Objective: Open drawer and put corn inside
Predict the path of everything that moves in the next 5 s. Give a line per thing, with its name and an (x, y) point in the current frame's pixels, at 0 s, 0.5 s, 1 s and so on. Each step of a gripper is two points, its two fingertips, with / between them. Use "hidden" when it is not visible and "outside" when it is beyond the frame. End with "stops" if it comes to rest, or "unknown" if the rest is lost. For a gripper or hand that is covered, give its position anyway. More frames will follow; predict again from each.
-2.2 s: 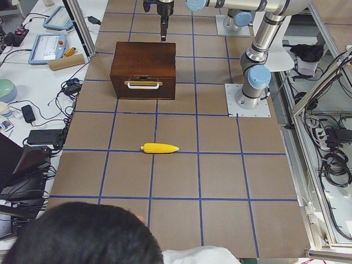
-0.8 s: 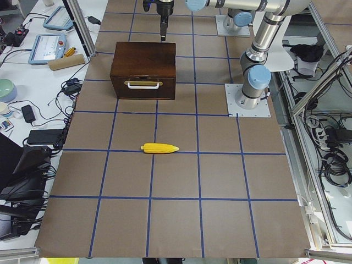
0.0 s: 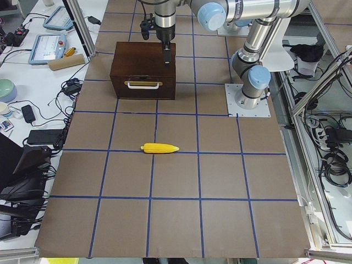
robot's left gripper: (167, 66)/(166, 53) (169, 93)/(168, 77) (157, 111)/(157, 94) (143, 118)/(144, 101) (138, 106)/(138, 89) (139, 100)/(140, 84) (140, 100)/(140, 84) (140, 101)/(141, 85) (141, 102)/(141, 87) (141, 103)/(141, 88) (142, 107)/(142, 91)

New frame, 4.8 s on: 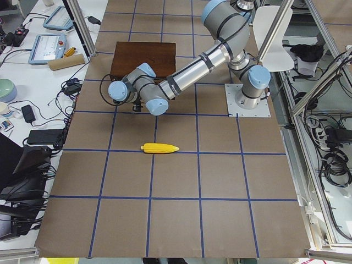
wooden drawer with white handle: (144, 87) (143, 89) (143, 91) (143, 93) stops
robot's left gripper: (142, 106)/(142, 90) (143, 111)/(143, 95) (144, 115)/(144, 99) (146, 119)/(145, 104) (147, 123)/(146, 107) (148, 124)/(147, 108) (147, 123)/(146, 106) (149, 120)/(148, 103) (149, 128)/(149, 112) (151, 146)/(152, 131) (155, 155)/(156, 140)

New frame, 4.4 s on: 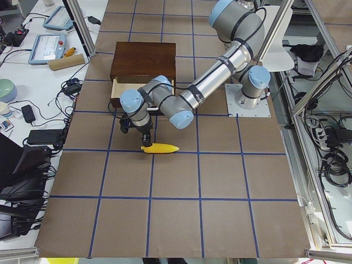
yellow corn cob: (159, 148) (159, 148) (159, 148) (159, 148) (159, 148) (159, 148) (157, 136) (155, 125) (152, 111) (146, 89) (145, 82)
robot's left gripper: (150, 144)/(151, 128) (155, 154)/(155, 139) (156, 156)/(157, 141) (156, 154)/(157, 144) (157, 152)/(157, 147) (157, 152)/(157, 147) (156, 151)/(157, 146) (155, 137)/(156, 132) (145, 109)/(145, 104) (141, 88)/(141, 84) (143, 87)/(143, 82)

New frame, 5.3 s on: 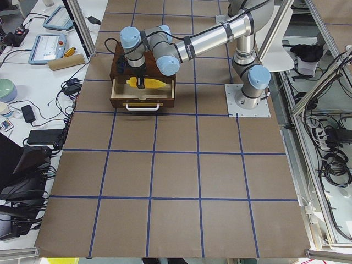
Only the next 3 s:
yellow corn cob: (146, 83) (148, 87) (144, 90) stops
robot's left gripper: (143, 88)/(144, 84) (144, 87)/(144, 79) (152, 74)/(152, 60) (166, 60)/(166, 46) (168, 49)/(169, 37) (169, 44)/(170, 32) (169, 43)/(170, 32)

